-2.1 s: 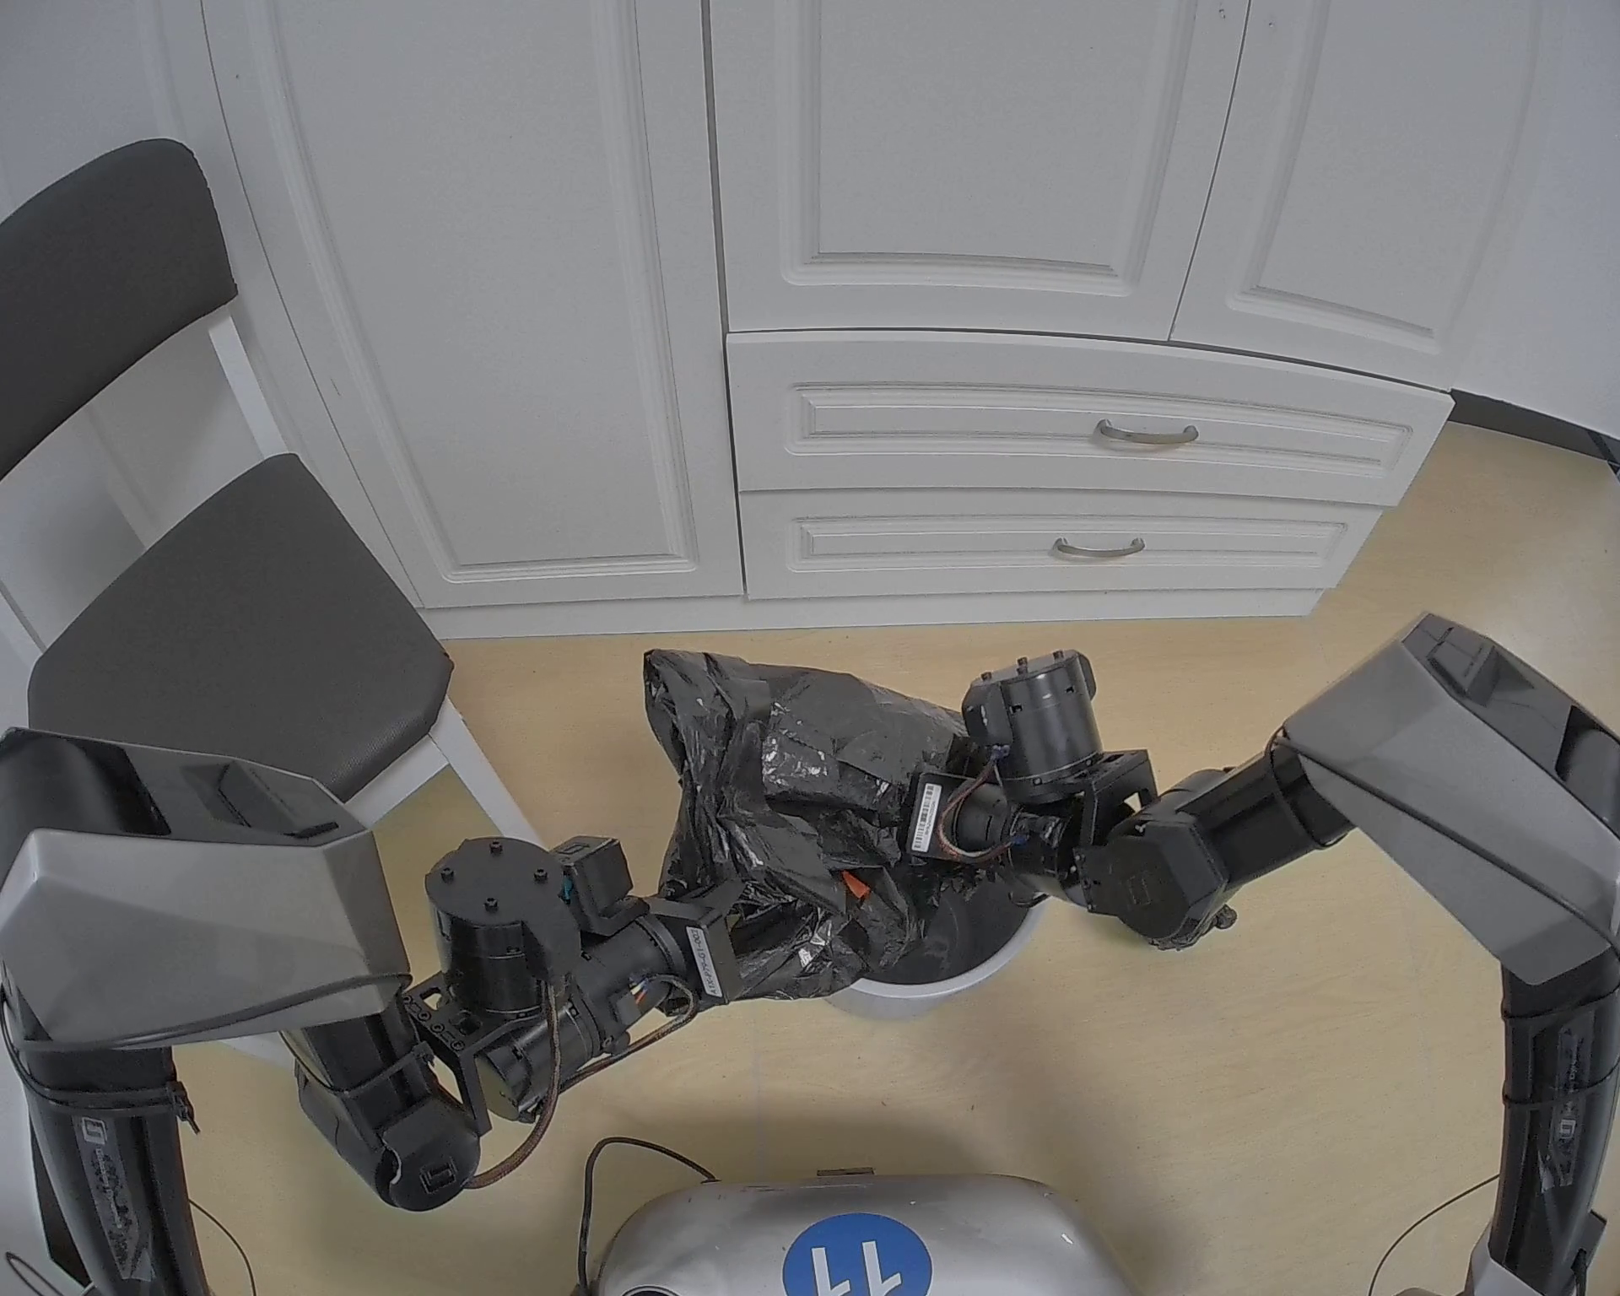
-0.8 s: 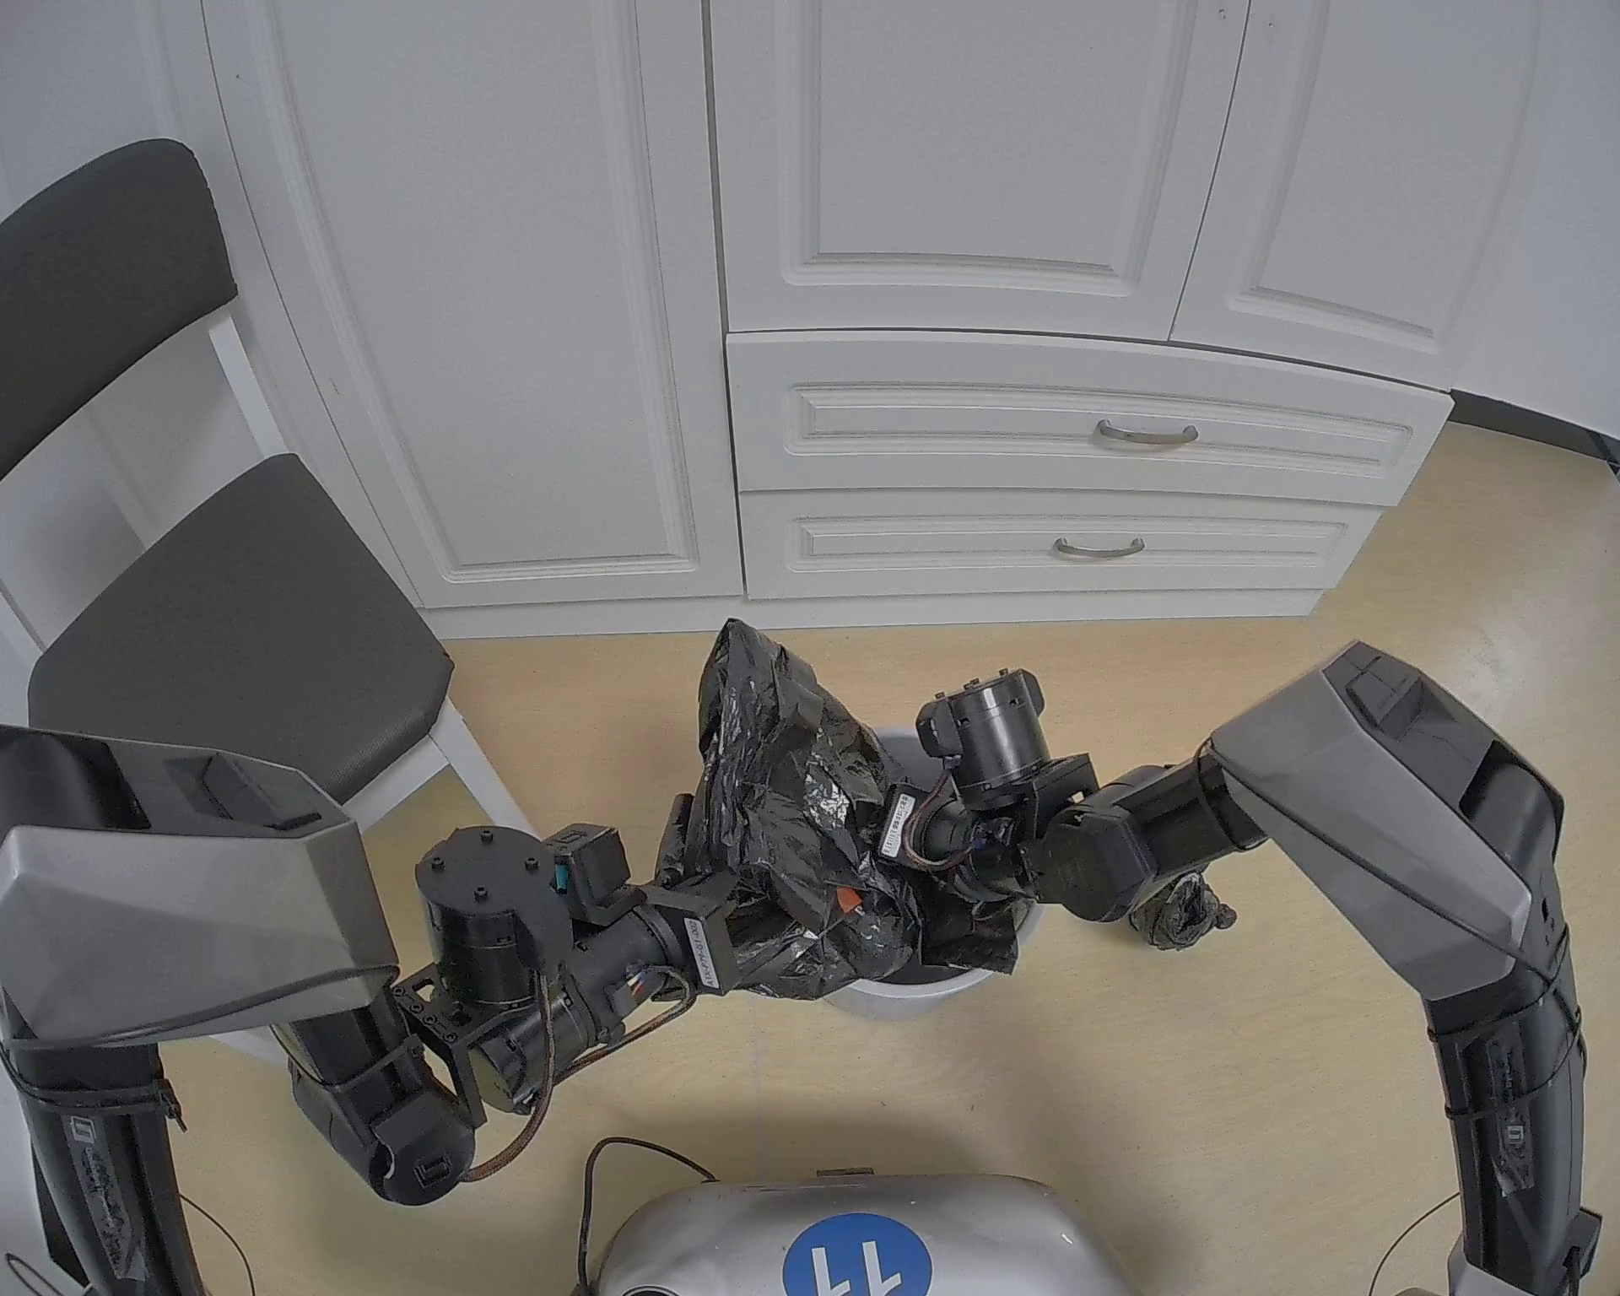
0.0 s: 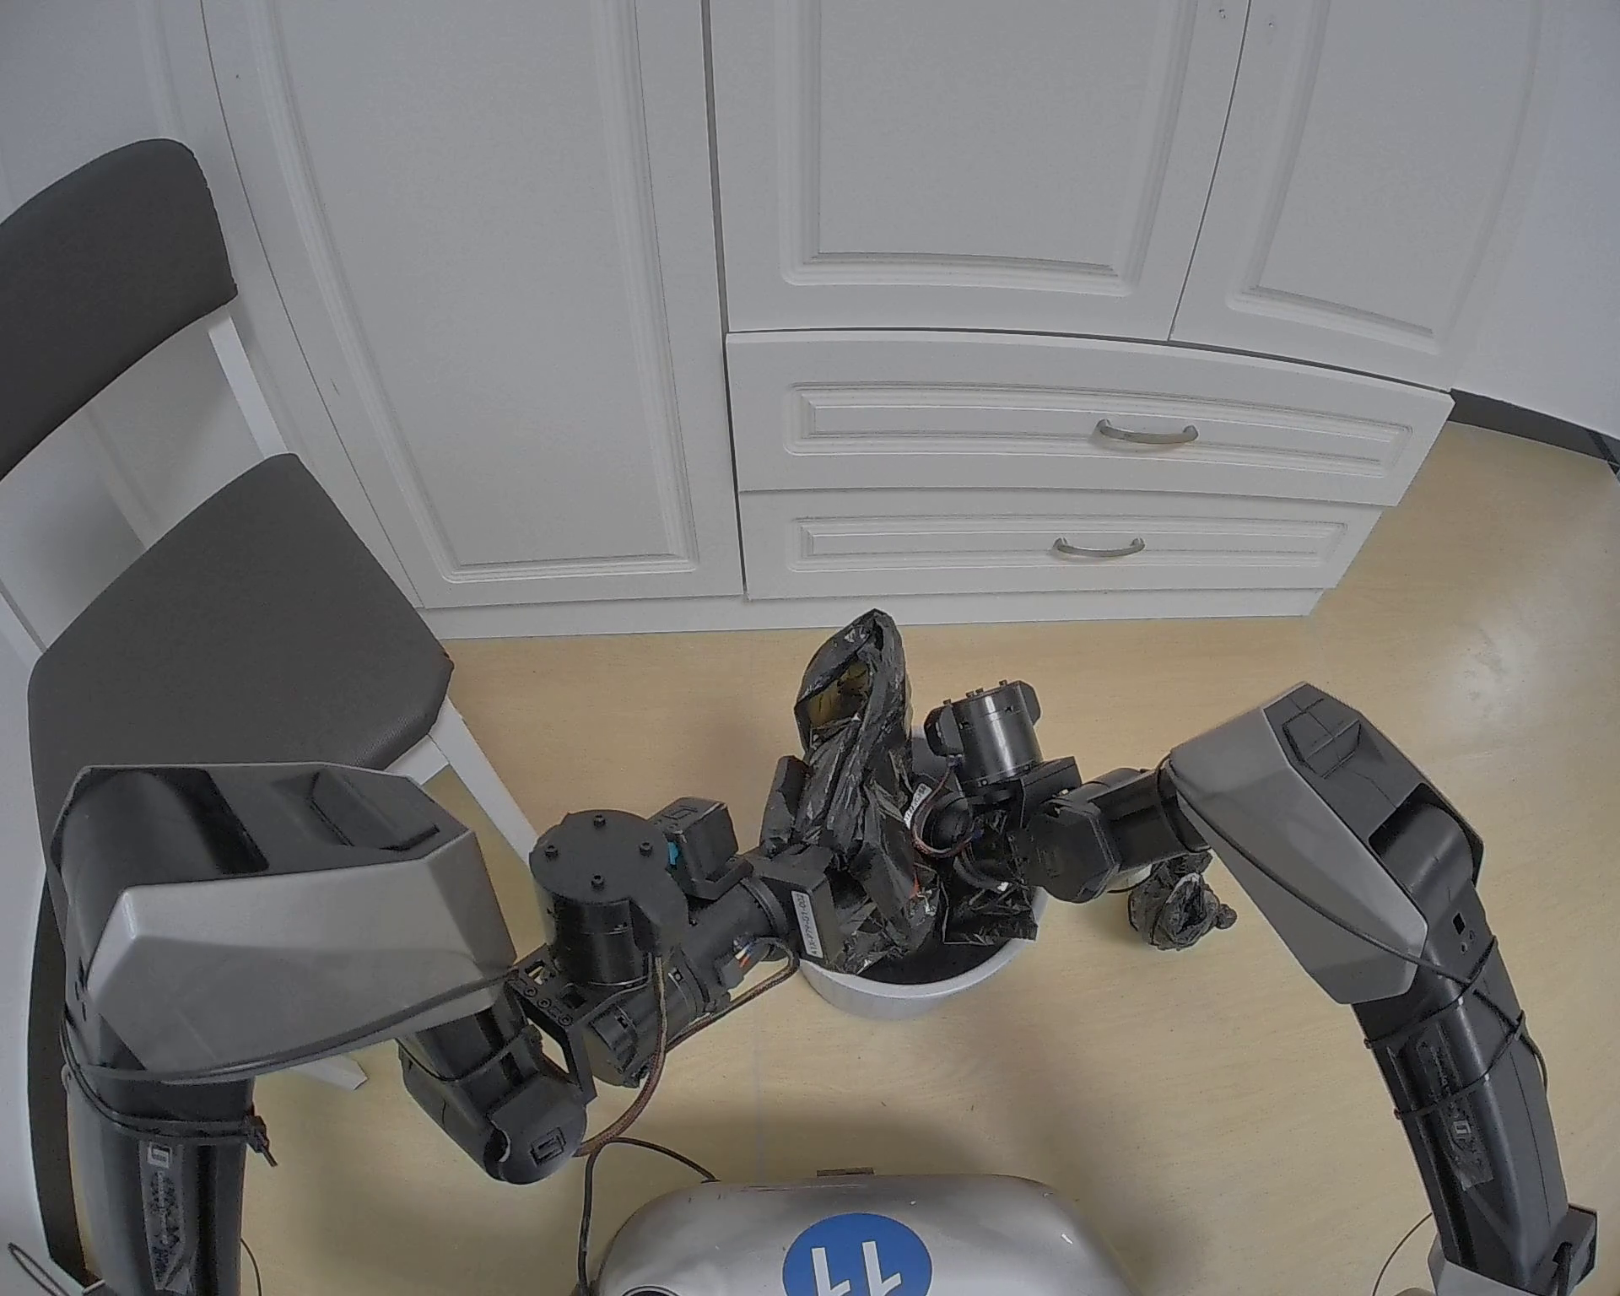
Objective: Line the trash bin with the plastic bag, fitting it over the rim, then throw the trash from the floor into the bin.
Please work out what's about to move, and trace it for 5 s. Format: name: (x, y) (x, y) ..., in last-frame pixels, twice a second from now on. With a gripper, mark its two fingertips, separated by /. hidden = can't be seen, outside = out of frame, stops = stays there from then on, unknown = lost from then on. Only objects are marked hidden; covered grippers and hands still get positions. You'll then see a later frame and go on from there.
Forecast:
black plastic bag: (886, 825) (886, 833) (904, 828) (916, 839) (921, 842) stops
robot's left gripper: (829, 824)/(836, 826) (833, 834)/(839, 835) (864, 823)/(871, 823) (916, 848)/(923, 849) (905, 851)/(911, 853) (830, 845)/(954, 876) (746, 831)/(880, 881) (752, 848)/(883, 895) (757, 851)/(887, 897) (756, 855)/(886, 901) (804, 859)/(934, 913)
robot's right gripper: (918, 832)/(923, 834) (957, 789)/(961, 792) (1112, 652)/(1117, 655) (1186, 625)/(1191, 627) (1158, 671)/(1163, 672) (1146, 715)/(1152, 716) (1105, 758)/(1111, 758) (1000, 819)/(1006, 818) (971, 809)/(1031, 805) (932, 795)/(1050, 795) (991, 801)/(997, 801)

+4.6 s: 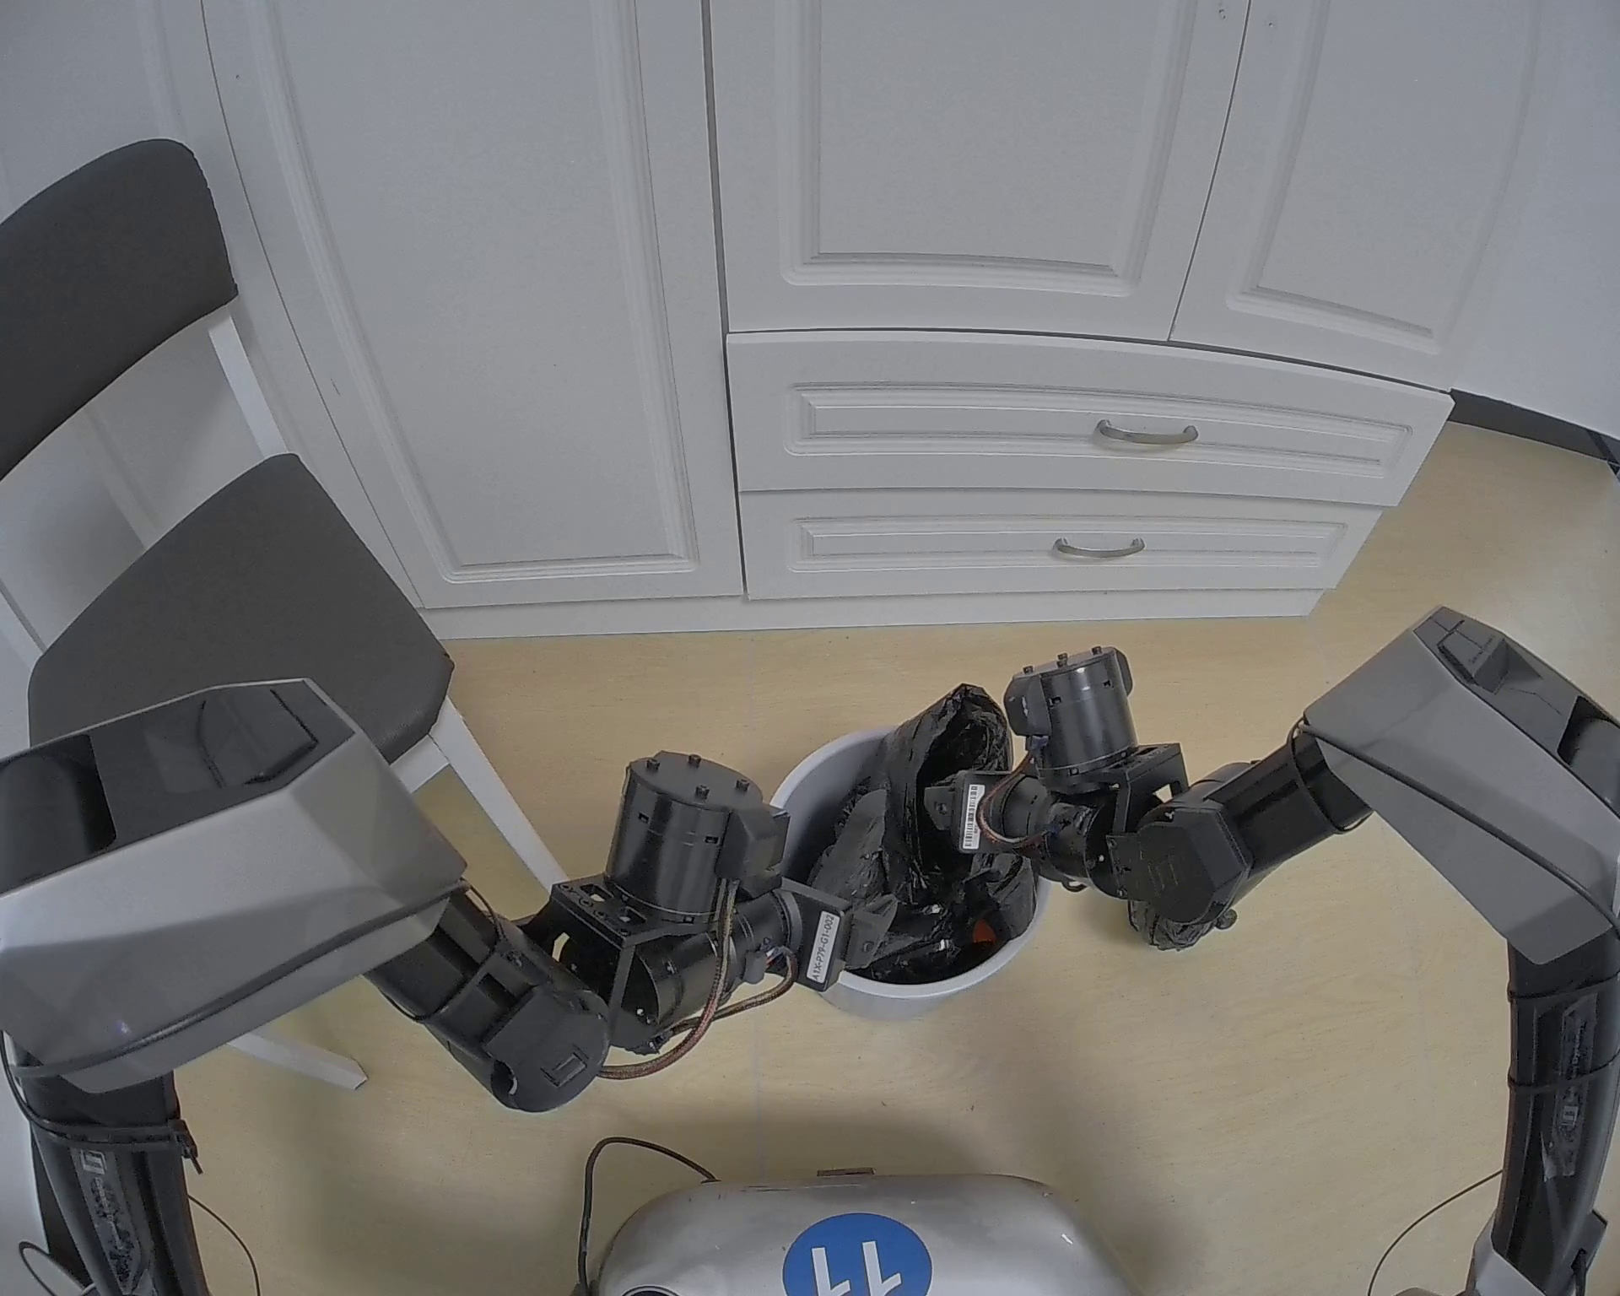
black plastic bag: (929, 843) (931, 843) (934, 843) (934, 843) (930, 843) (923, 857) (915, 869) (919, 892) (933, 915) (935, 927) (927, 926)
robot's left gripper: (756, 855)/(886, 901) (806, 854)/(935, 909) (811, 837)/(887, 868) (810, 826)/(817, 828) (709, 836)/(716, 838) (663, 833)/(670, 835) (658, 853)/(664, 855) (646, 893)/(653, 896) (657, 926)/(664, 929) (703, 972)/(709, 975) (668, 943)/(675, 946)
robot's right gripper: (937, 795)/(1042, 797) (991, 800)/(997, 800) (1003, 789)/(1009, 789) (1022, 797)/(1028, 797) (1092, 801)/(1098, 800) (1145, 858)/(1150, 855) (1114, 856)/(1119, 853) (1145, 899)/(1150, 895) (1174, 913)/(1178, 909) (1147, 936)/(1151, 931) (1140, 925)/(1145, 922)

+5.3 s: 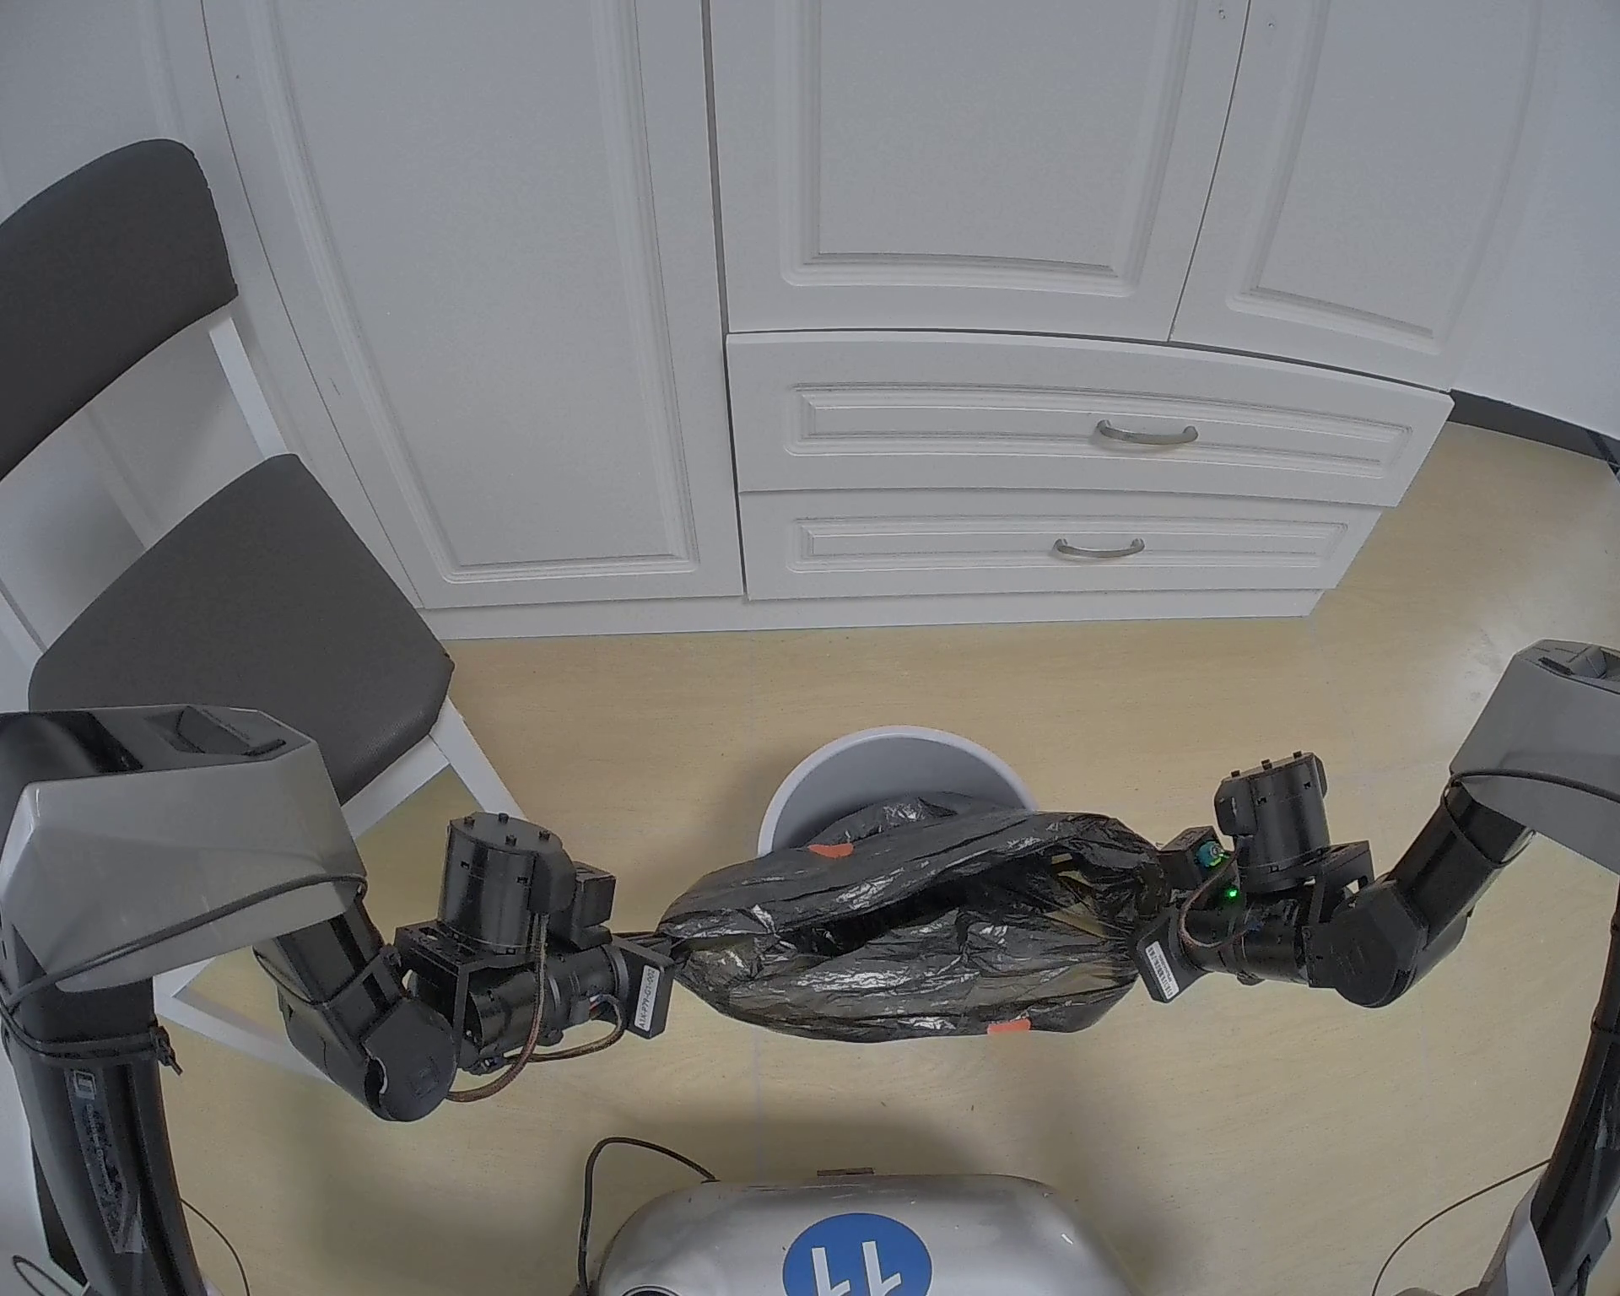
black plastic bag: (921, 924) (921, 926) (919, 921) (913, 921) (911, 915) (911, 904) (911, 894) (908, 890) stops
robot's left gripper: (659, 941)/(665, 943) (662, 936)/(668, 939) (657, 918)/(666, 921) (592, 904)/(707, 963) (571, 854)/(693, 921) (569, 836)/(694, 906) (568, 832)/(694, 902) (566, 831)/(692, 900) (576, 834)/(701, 906) (691, 806)/(821, 857) (686, 813)/(809, 849)
robot's right gripper: (1141, 921)/(1145, 918) (1111, 965)/(1199, 888) (1133, 900)/(1233, 818) (1054, 848)/(1165, 765) (1017, 862)/(1082, 741) (1000, 874)/(1060, 759) (992, 749)/(997, 744) (934, 691)/(946, 685) (932, 709)/(1056, 640) (1023, 827)/(1152, 785) (1010, 804)/(1130, 783)

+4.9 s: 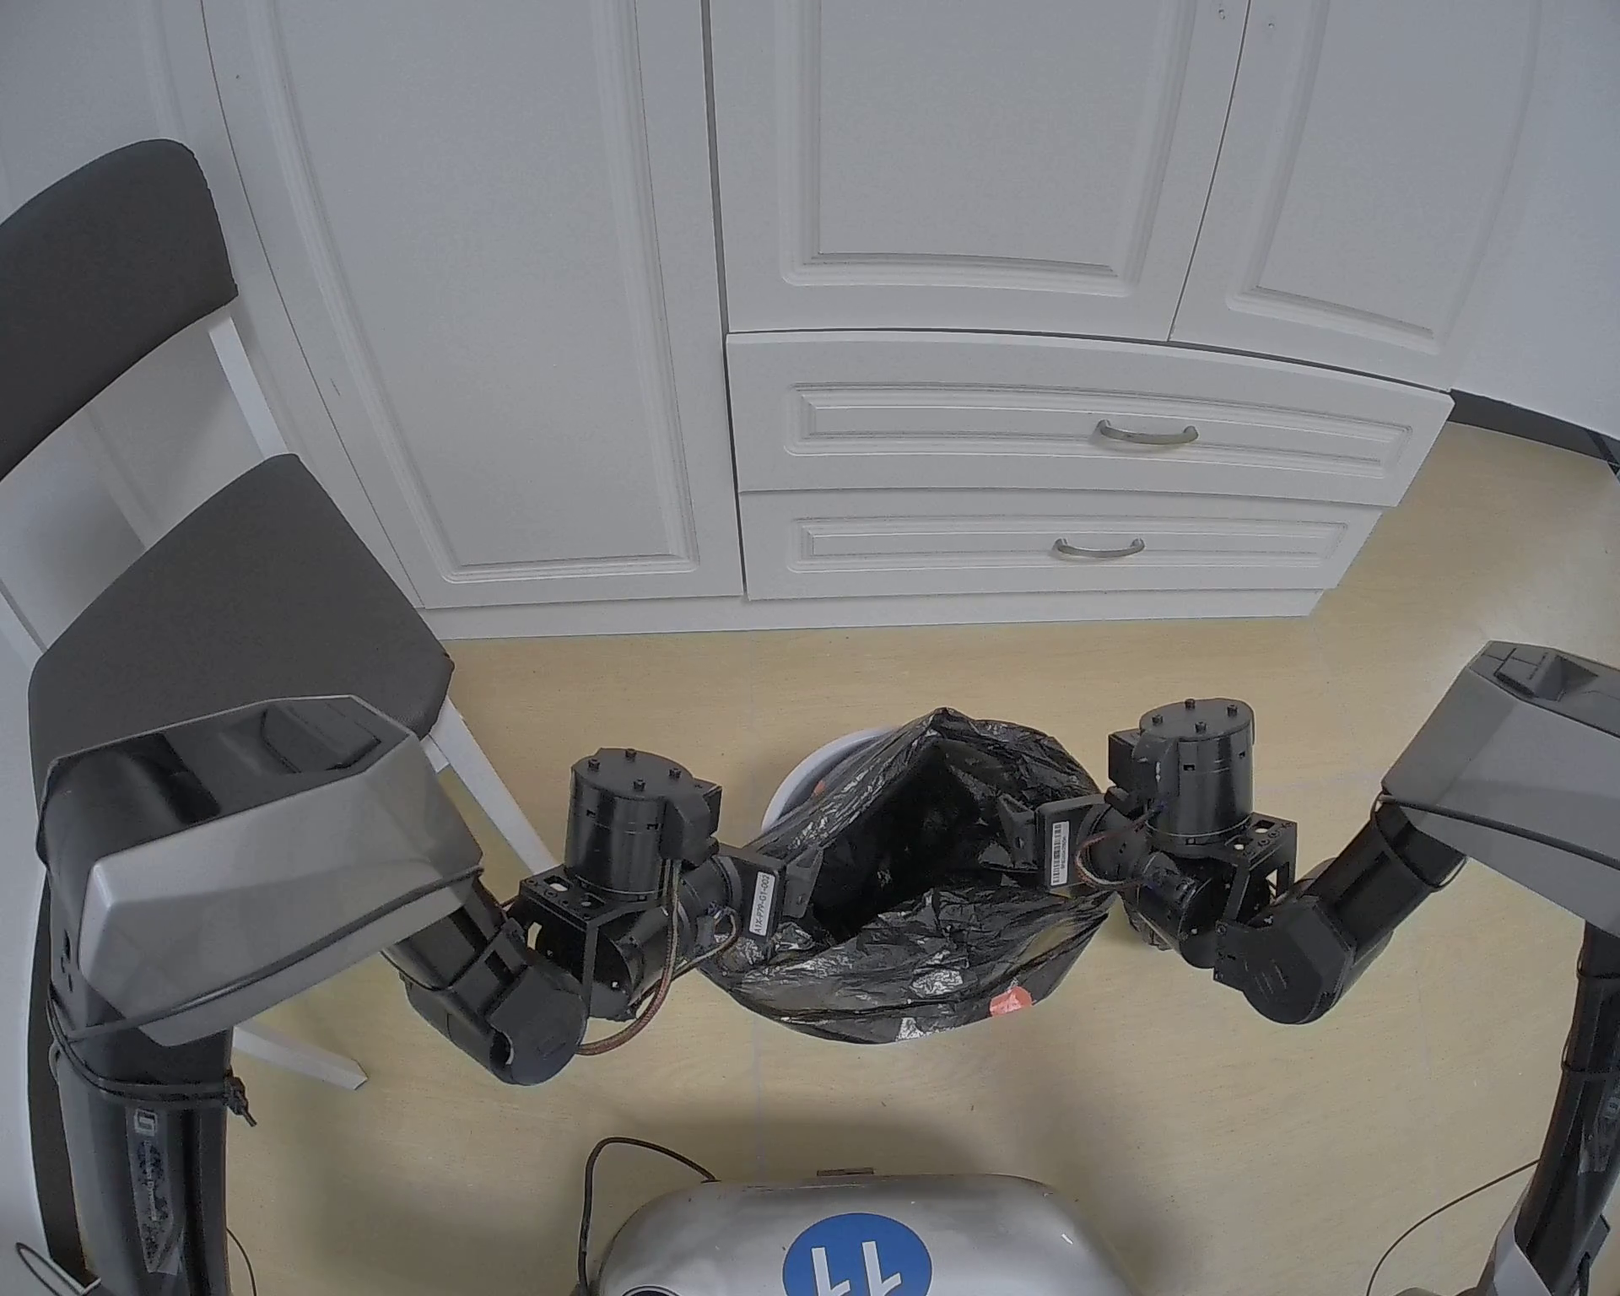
black plastic bag: (904, 883) (899, 878) (894, 863) (891, 856) (906, 838) (894, 843) stops
robot's left gripper: (687, 815)/(812, 850) (651, 793)/(769, 827) (627, 744)/(746, 767) (628, 732)/(748, 749) (651, 729)/(767, 739) (630, 739)/(741, 746) (631, 768)/(739, 777) (630, 752)/(739, 754) (637, 748)/(744, 747) (625, 770)/(731, 771) (614, 747)/(728, 752)
robot's right gripper: (1010, 800)/(1131, 778) (1010, 810)/(1128, 790) (1035, 778)/(1150, 766) (1048, 753)/(1161, 748) (1064, 746)/(1170, 748) (1053, 774)/(1156, 776) (1049, 790)/(1151, 791) (1056, 764)/(1158, 769) (1065, 760)/(1164, 769) (1073, 787)/(1170, 795) (1058, 769)/(1165, 772)

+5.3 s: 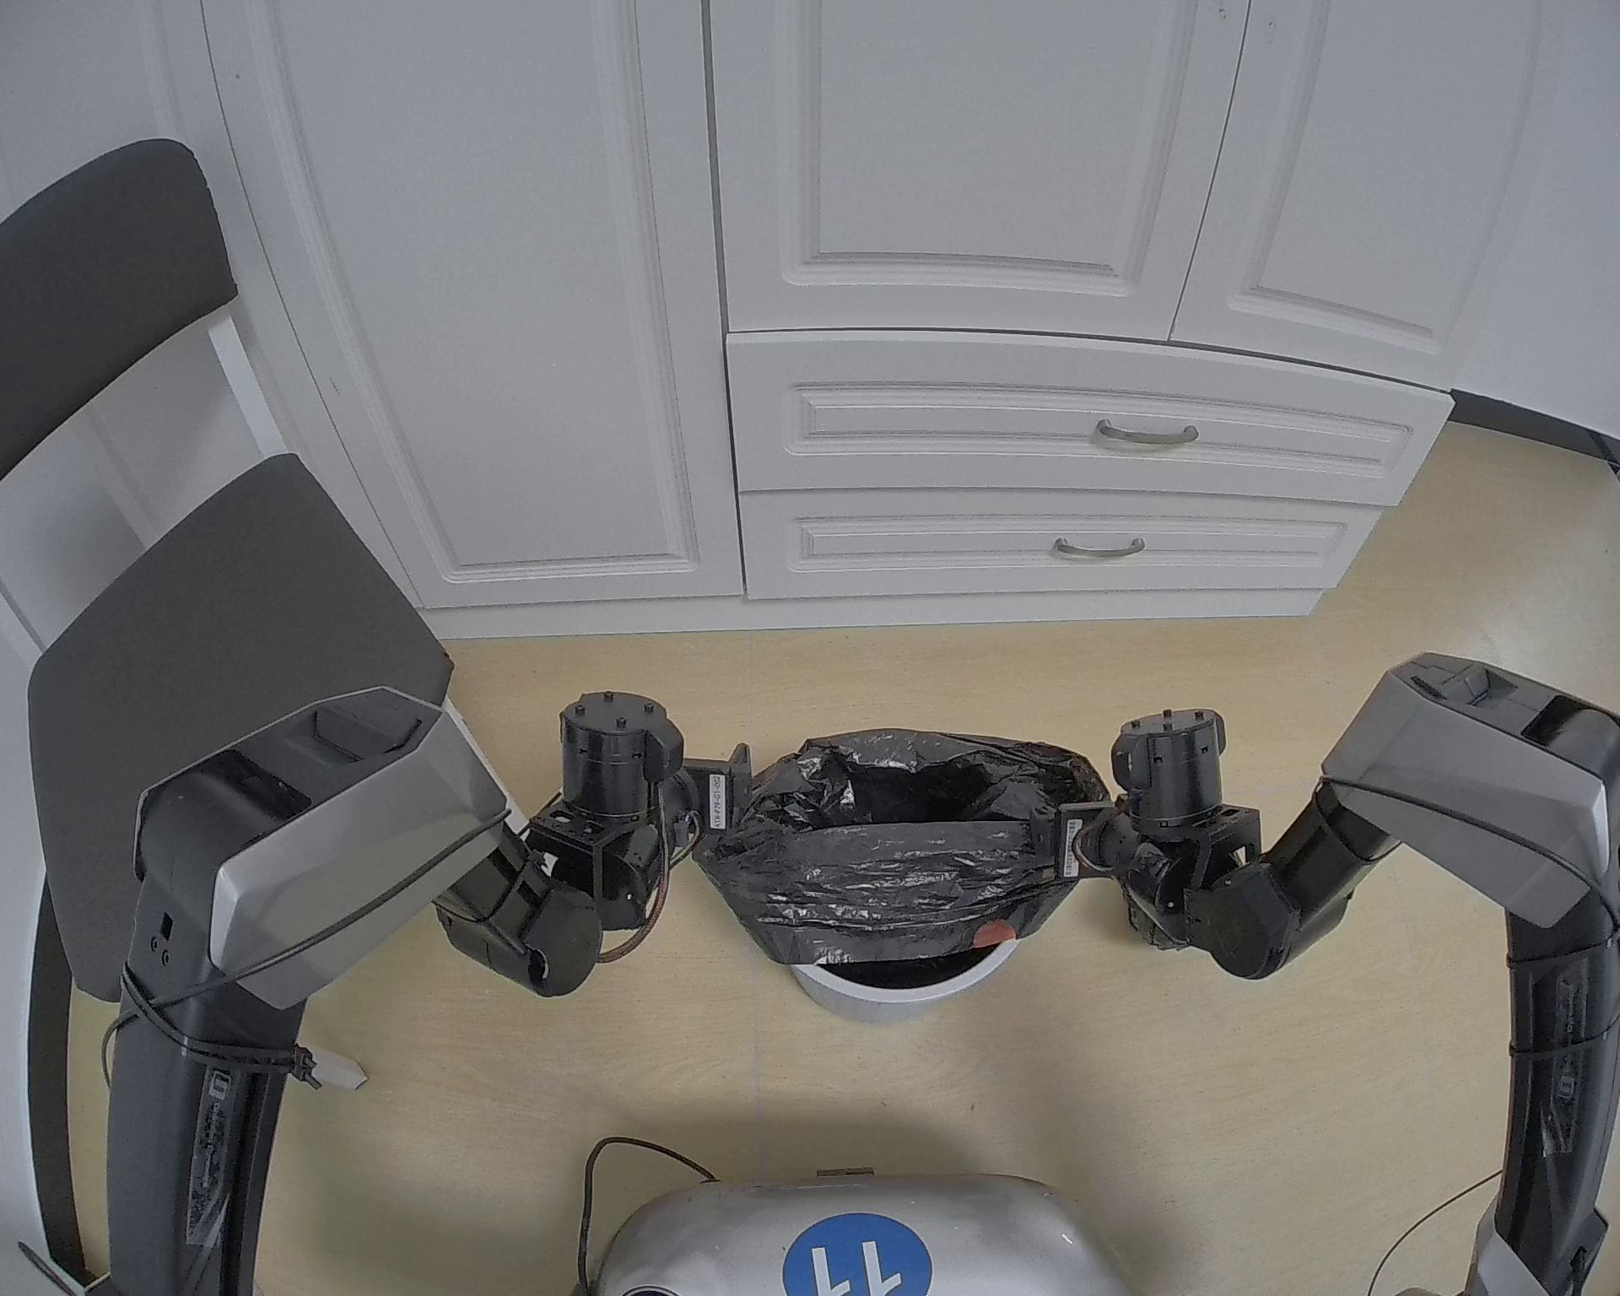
black plastic bag: (899, 848) (899, 856) (899, 856) (896, 858) (896, 858) (896, 858) (896, 858) (897, 862) (899, 868) (901, 894) (895, 886)
robot's left gripper: (623, 742)/(740, 749) (644, 750)/(764, 762) (691, 807)/(811, 834) (699, 889)/(811, 947) (707, 913)/(816, 981) (705, 825)/(827, 860) (725, 836)/(846, 860) (726, 852)/(846, 878) (727, 914)/(845, 960) (726, 963)/(838, 1020) (699, 942)/(810, 992)
robot's right gripper: (1040, 814)/(1150, 807) (1011, 936)/(1122, 903) (990, 1001)/(1099, 952) (1042, 868)/(1155, 841) (962, 890)/(1078, 875) (967, 992)/(1082, 952) (957, 912)/(1077, 889) (968, 905)/(1084, 893) (982, 965)/(1099, 934) (989, 1034)/(1100, 985) (945, 1027)/(1057, 997)

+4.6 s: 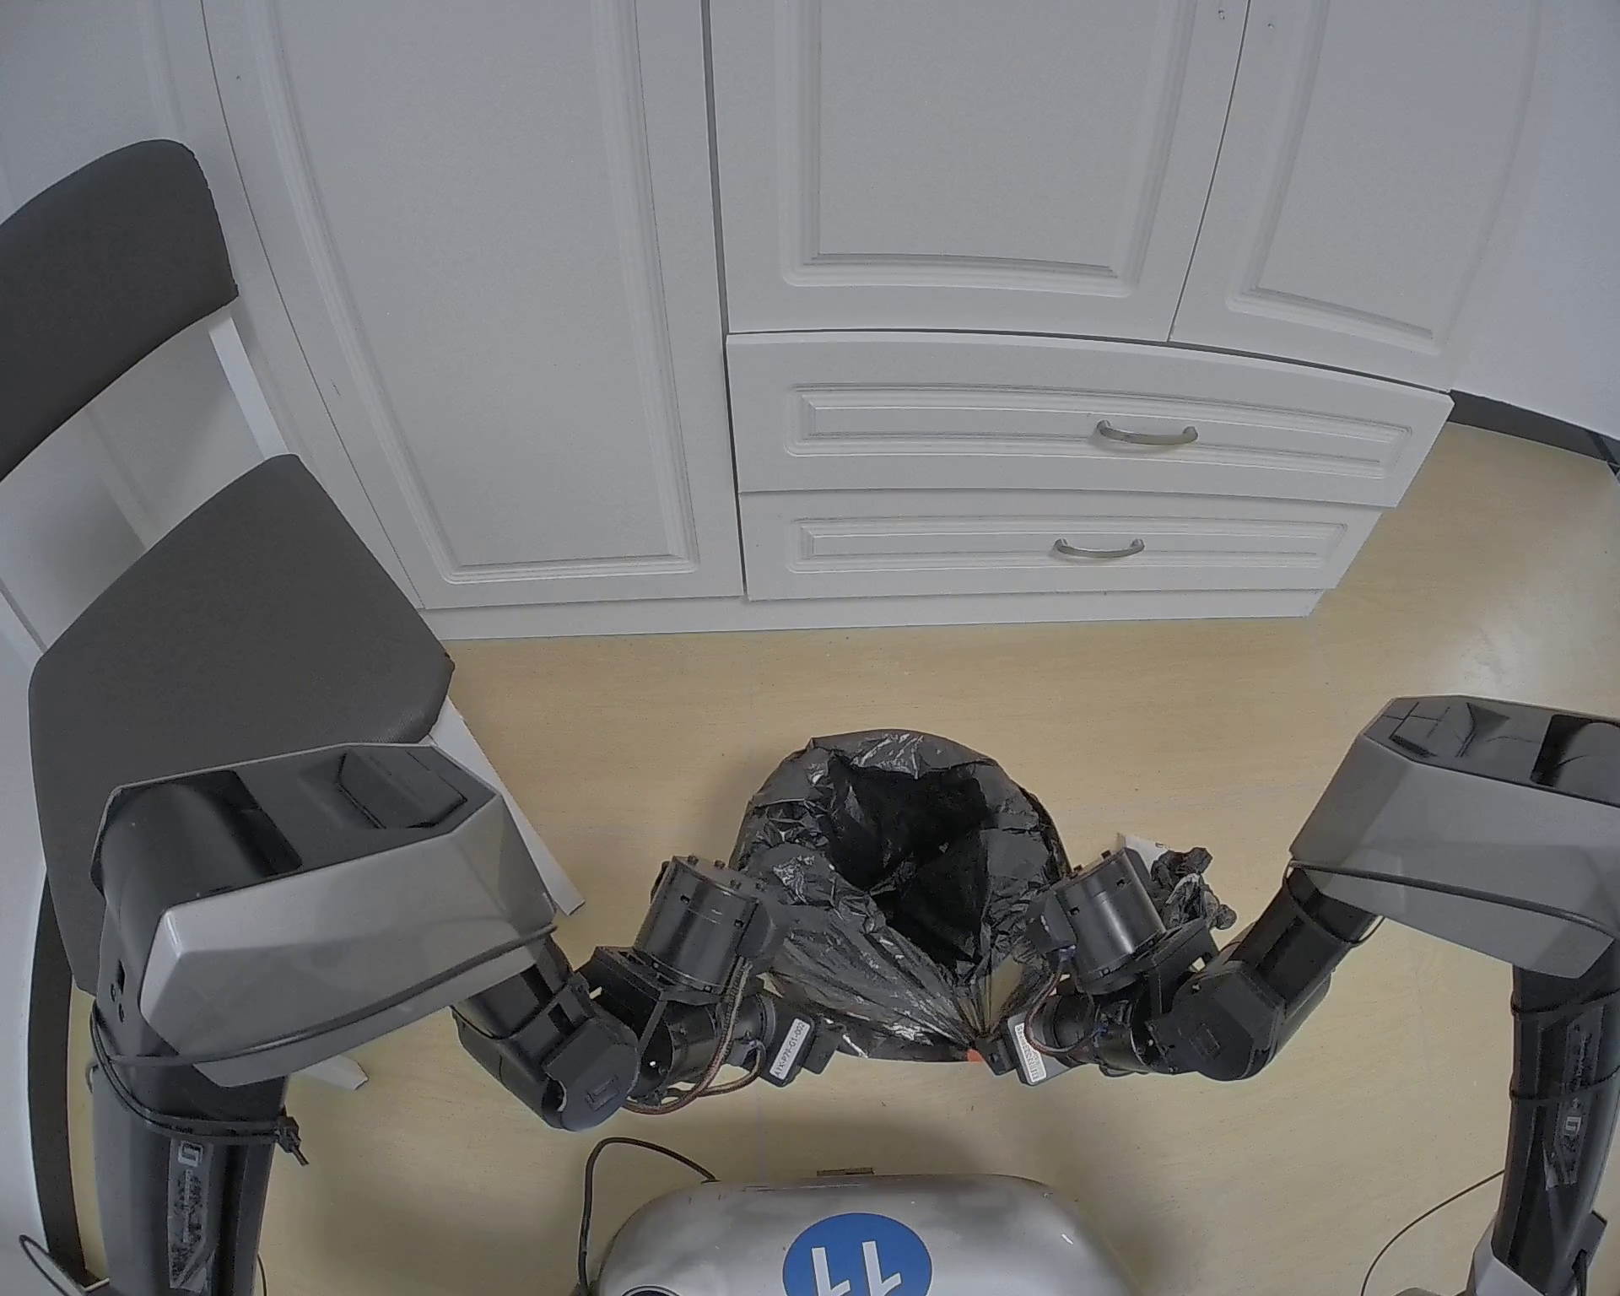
black plastic bag: (901, 899) (894, 883) (888, 881) (882, 879) stops
robot's left gripper: (724, 969)/(835, 1026) (679, 925)/(790, 972) (625, 876)/(735, 913) (590, 827)/(699, 850) (586, 803)/(697, 821) (591, 803)/(705, 819) (586, 848)/(702, 867) (588, 839)/(706, 858) stops
robot's right gripper: (988, 1041)/(1098, 992) (925, 1027)/(1039, 1001) (848, 1014)/(970, 1003) (888, 934)/(1020, 920) (951, 883)/(1073, 880) (1028, 889)/(1143, 871) (1048, 909)/(1155, 889) (1044, 901)/(1143, 899) (1035, 910)/(1129, 925) (1025, 879)/(1118, 897) (1016, 899)/(1109, 915)

